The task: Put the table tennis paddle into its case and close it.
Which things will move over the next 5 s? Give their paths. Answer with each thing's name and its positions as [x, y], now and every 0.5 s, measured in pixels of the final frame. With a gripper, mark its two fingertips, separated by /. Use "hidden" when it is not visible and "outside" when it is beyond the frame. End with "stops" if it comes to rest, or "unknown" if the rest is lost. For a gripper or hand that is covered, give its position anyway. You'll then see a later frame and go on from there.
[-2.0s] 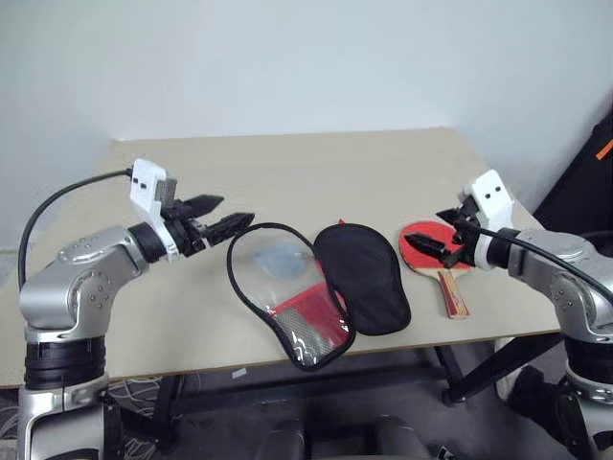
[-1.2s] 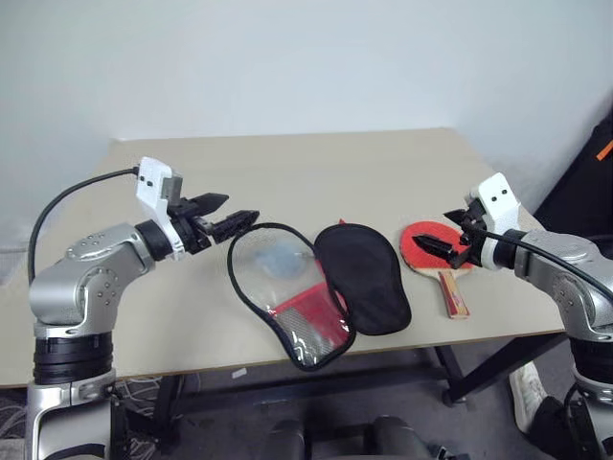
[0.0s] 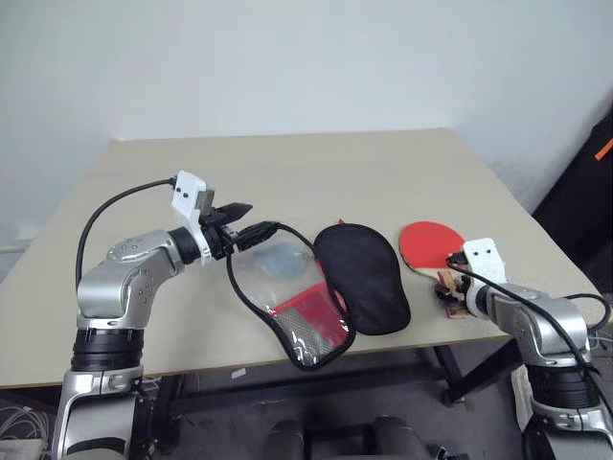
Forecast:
red table tennis paddle: [435, 261] [439, 255] [383, 231] [356, 257] [356, 264] [356, 265] [359, 266] stops
red and black paddle case: [318, 289] [318, 289] [315, 289] [317, 289] [318, 289] [318, 289] [320, 288] [342, 283] [362, 278] stops
left gripper: [253, 205]/[280, 224] [252, 204]/[279, 223] [249, 203]/[277, 223] [245, 203]/[274, 223] [233, 213]/[260, 230] [208, 234]/[231, 246] [206, 266]/[220, 271] [278, 265]/[291, 272] [330, 275]/[341, 283] [349, 313]/[359, 319] [365, 304]/[370, 308]
right gripper: [435, 288]/[458, 277] [439, 280]/[456, 274] [389, 265]/[407, 259] [367, 288]/[384, 281] [369, 283]/[390, 276] [374, 259]/[401, 253] [374, 240]/[406, 235] [400, 222]/[434, 218] [420, 208]/[456, 204] [405, 213]/[440, 210] [397, 217]/[430, 213]

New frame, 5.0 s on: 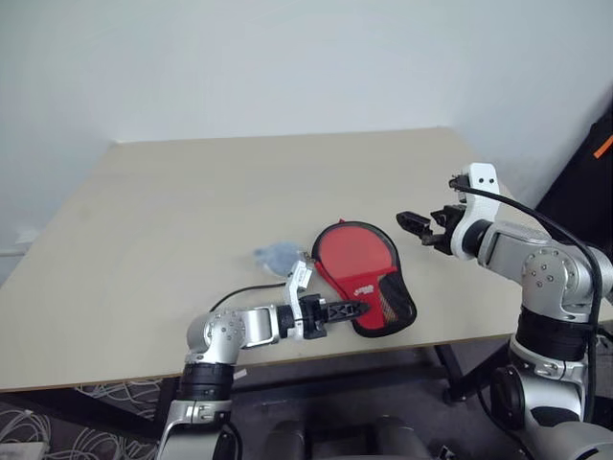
red table tennis paddle: [361, 266] [361, 266] [361, 266] [364, 279] [360, 298] [355, 301] [346, 299] [360, 299] stops
red and black paddle case: [364, 277] [364, 277] [364, 277] [370, 292] [365, 315] [358, 318] [345, 317] [365, 314] [363, 315] stops
left gripper: [365, 304]/[370, 308] [358, 307]/[363, 310] [351, 310]/[356, 313] [359, 330]/[364, 334] [349, 358]/[354, 363] [337, 361]/[342, 366] [307, 356]/[312, 360] [352, 354]/[358, 359] [351, 358]/[355, 364] [346, 356]/[354, 364] [317, 339]/[328, 357]
right gripper: [397, 217]/[430, 213] [391, 219]/[425, 216] [386, 221]/[420, 219] [382, 221]/[416, 219] [377, 223]/[411, 222] [373, 224]/[406, 222] [366, 222]/[398, 218] [363, 221]/[396, 218] stops

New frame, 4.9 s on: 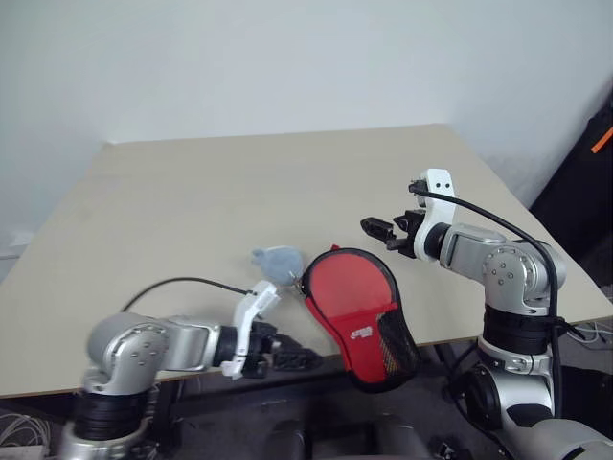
left gripper: [311, 352]/[324, 361] [338, 289]/[343, 340] [364, 288]/[380, 326] [351, 300]/[370, 335] [359, 301]/[368, 318] [361, 305]/[364, 307] [363, 304]/[366, 307] [365, 304]/[367, 306] stops
right gripper: [360, 222]/[393, 219] [361, 214]/[393, 208] [327, 202]/[356, 191] [272, 227]/[295, 205] [261, 235]/[282, 210] [263, 242]/[284, 218] [263, 254]/[286, 231] [270, 257]/[288, 239] [277, 258]/[288, 247] [280, 256]/[287, 249] [279, 248]/[286, 242]

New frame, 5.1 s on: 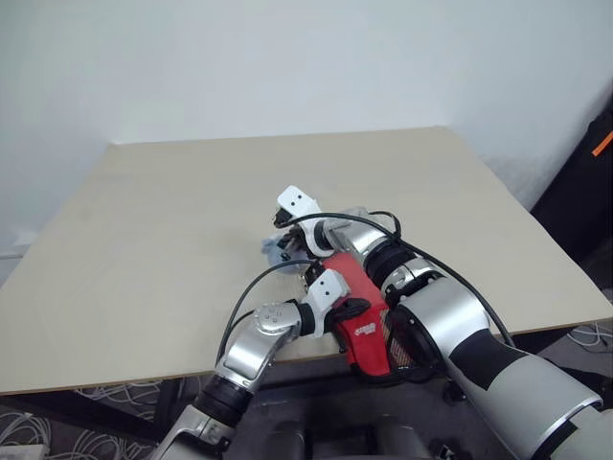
blue plush zipper charm: [285, 254] [289, 244] [306, 235] [320, 232] [333, 230] [332, 231] [324, 235] [329, 231] [344, 230] [339, 231] [323, 232]
left gripper: [368, 301]/[371, 305] [369, 301]/[372, 305] [369, 301]/[372, 305] [369, 300]/[372, 304] [370, 298]/[373, 302] [369, 294]/[372, 298] [358, 283]/[361, 287] stops
right gripper: [279, 246]/[286, 241] [284, 237]/[291, 231] [301, 228]/[308, 223] [315, 225]/[322, 221] [329, 223]/[336, 220] [327, 224]/[335, 221] [320, 228]/[328, 225] [326, 224]/[333, 221] [339, 223]/[348, 220] [331, 222]/[344, 215] [307, 218]/[331, 201]

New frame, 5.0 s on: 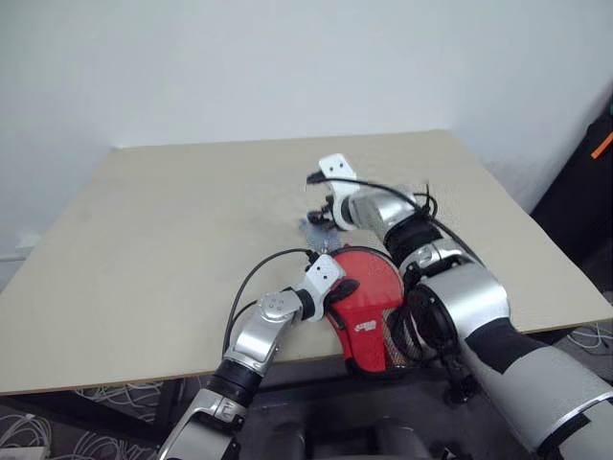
red table tennis paddle: [365, 298] [365, 298] [365, 298] [365, 298] [365, 298] [365, 298] [365, 298] [367, 298] [369, 298] [378, 300] [380, 300]
red and black paddle case: [368, 312] [368, 312] [368, 312] [368, 312] [368, 312] [368, 312] [368, 312] [369, 312] [371, 312] [379, 313] [381, 314]
blue plush zipper charm: [323, 232] [323, 231] [323, 231] [316, 239] [320, 237] [326, 235] [331, 232] [360, 229] [388, 230] [417, 236] [429, 237]
right gripper: [307, 218]/[331, 201] [324, 204]/[351, 195] [321, 221]/[345, 211] [313, 238]/[328, 226] [318, 236]/[328, 228] [323, 234]/[332, 227] [328, 231]/[335, 225] [354, 226]/[362, 221] [381, 225]/[389, 221] [410, 232]/[418, 228] [420, 236]/[433, 228]

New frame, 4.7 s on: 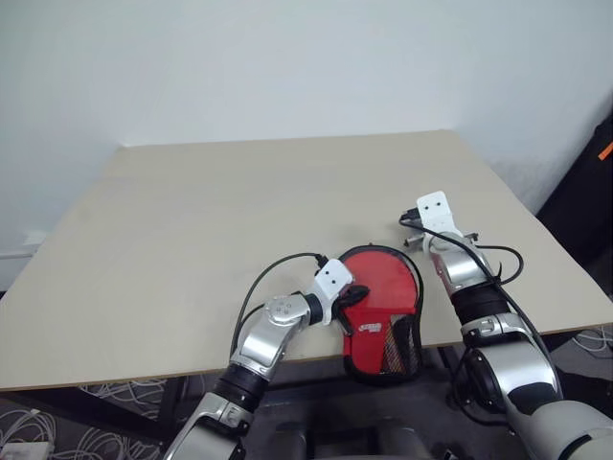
red table tennis paddle: [380, 300] [380, 300] [379, 300] [377, 299] [377, 299] [377, 299] [379, 300] [382, 301] [388, 302] [393, 303] [396, 304]
red and black paddle case: [381, 313] [381, 314] [380, 314] [378, 313] [378, 313] [378, 313] [380, 314] [383, 315] [388, 316] [394, 317] [396, 317]
blue plush zipper charm: [430, 237] [428, 238] [427, 238] [425, 238] [421, 243] [416, 247] [419, 247] [428, 251] [443, 264] [459, 278] [466, 292]
left gripper: [367, 287]/[370, 291] [364, 280]/[367, 284] [362, 274]/[364, 278] [359, 270]/[361, 273] [358, 270]/[360, 274] [368, 282]/[370, 286] [370, 283]/[372, 287] [373, 285]/[375, 289] [378, 287]/[380, 291] [383, 290]/[385, 294] [385, 291]/[387, 295]
right gripper: [422, 233]/[431, 229] [418, 238]/[435, 228] [421, 234]/[443, 221] [431, 224]/[452, 211] [423, 235]/[444, 218] [409, 249]/[431, 229] [417, 244]/[430, 233] [430, 246]/[436, 241] [447, 259]/[454, 253] [465, 272]/[471, 264] [473, 288]/[478, 280]

